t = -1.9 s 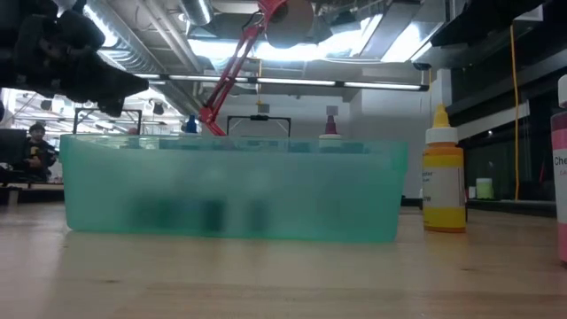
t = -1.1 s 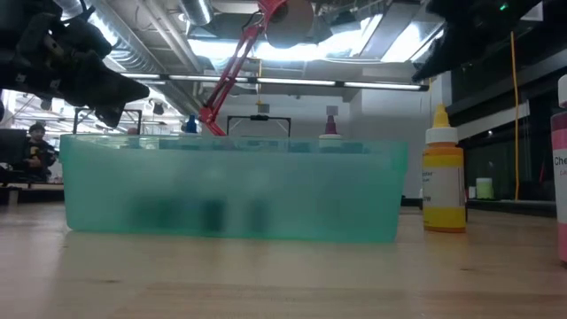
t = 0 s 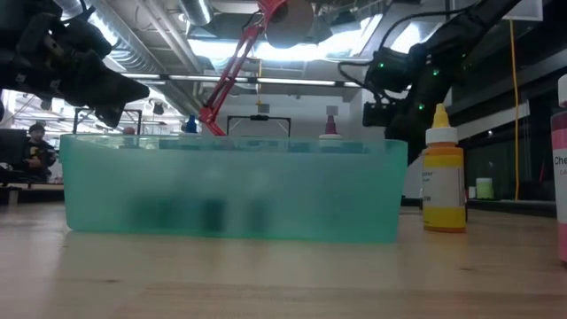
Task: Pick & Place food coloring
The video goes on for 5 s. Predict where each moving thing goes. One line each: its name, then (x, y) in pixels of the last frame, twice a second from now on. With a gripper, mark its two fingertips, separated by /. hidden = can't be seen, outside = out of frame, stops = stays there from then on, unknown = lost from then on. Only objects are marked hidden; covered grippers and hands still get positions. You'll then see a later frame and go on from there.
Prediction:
red food coloring bottle with orange cap: hidden hidden hidden (322, 27) (279, 66) (236, 106) (230, 161) (224, 166) (226, 168) stops
robot's right gripper: (381, 185)/(381, 187) (386, 185)/(386, 186) (366, 134)/(365, 137) (319, 32)/(313, 40) (258, 59)/(255, 67) (233, 118)/(232, 123) (230, 171)/(230, 173) (218, 171)/(219, 173) (224, 164)/(225, 168) (264, 108)/(265, 112) outside/(366, 10)

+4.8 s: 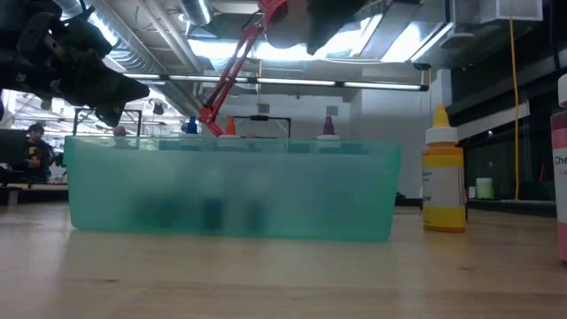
pink food coloring bottle: (565, 168) (565, 168) (565, 168) (565, 168) (564, 167) (563, 167) (564, 143) (565, 105) (485, 25) (369, 4) (339, 45)
robot's right gripper: (314, 50)/(309, 57) outside outside outside outside/(541, 130) outside/(529, 160) outside/(525, 154) outside/(553, 85) outside/(460, 21) outside (313, 36)/(290, 42)

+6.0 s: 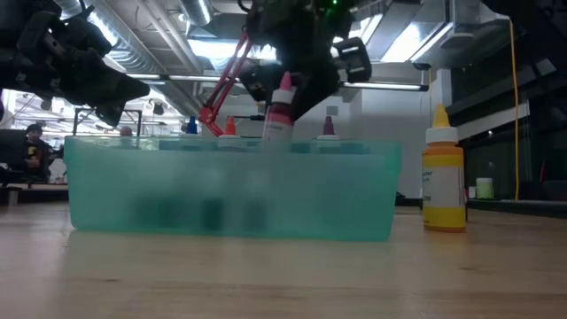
pink food coloring bottle: (278, 128) (276, 147) (273, 160) (269, 167) stops
robot's right gripper: (289, 118)/(268, 121) (282, 145)/(262, 148) (288, 157)/(268, 161) (283, 157)/(259, 163) (269, 95)/(248, 101) (340, 12)/(320, 29) outside outside/(456, 9) (492, 81)/(446, 108) (484, 126)/(430, 145) (471, 173)/(420, 182)

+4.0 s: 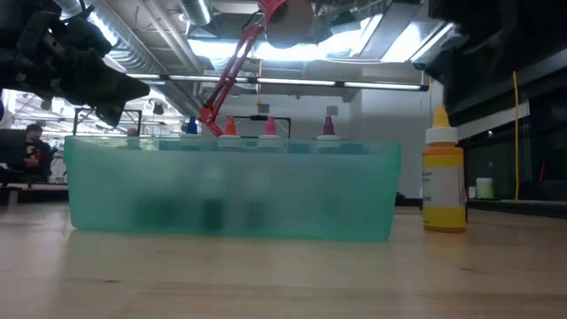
yellow food coloring bottle: (443, 174) (443, 174) (442, 174) (440, 163) (431, 108) (382, 57) (334, 79) (300, 127) (285, 154) (286, 165) (285, 168)
robot's right gripper: (492, 81)/(446, 108) (484, 126)/(430, 145) (471, 173)/(420, 182) (440, 175)/(418, 179) (441, 94)/(416, 106) (392, 46)/(369, 57) (333, 69)/(315, 79) (307, 132)/(289, 137) (289, 156)/(276, 158) (291, 167)/(278, 168) (290, 169)/(278, 170)

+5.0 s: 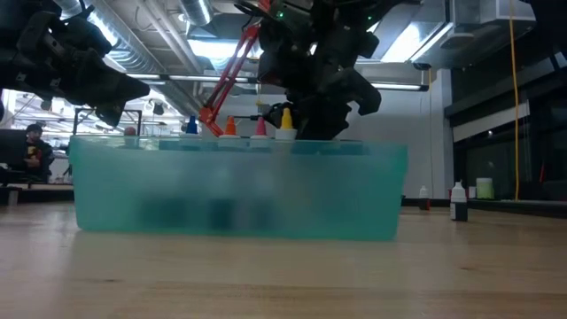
robot's right gripper: (290, 169)/(278, 170) (293, 171)/(279, 173) (298, 156)/(284, 157) (313, 95)/(303, 97) (375, 63)/(368, 72) (397, 74)/(387, 82) (397, 134)/(381, 139) (381, 174)/(366, 176) (375, 204)/(360, 203) (371, 204)/(364, 203) (384, 193)/(379, 194)

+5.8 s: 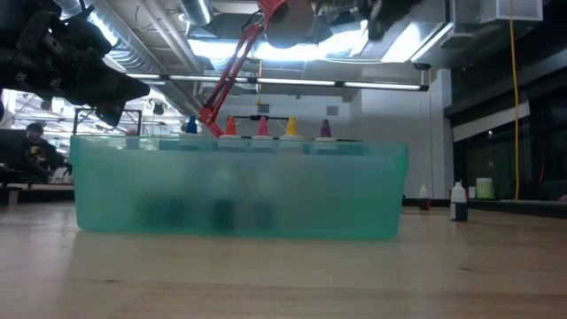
small dark dropper bottle with white cap: (376, 19) (362, 76) (349, 134) (336, 191) (342, 197) (344, 199) stops
robot's right gripper: (377, 21)/(370, 29) (359, 35)/(351, 44) (345, 155)/(336, 157) (335, 192)/(327, 193) (344, 202)/(336, 203) (346, 202)/(335, 204) (346, 152)/(330, 157) (368, 53)/(358, 61) (397, 87)/(397, 88) (406, 138)/(412, 138) (410, 170)/(424, 168)

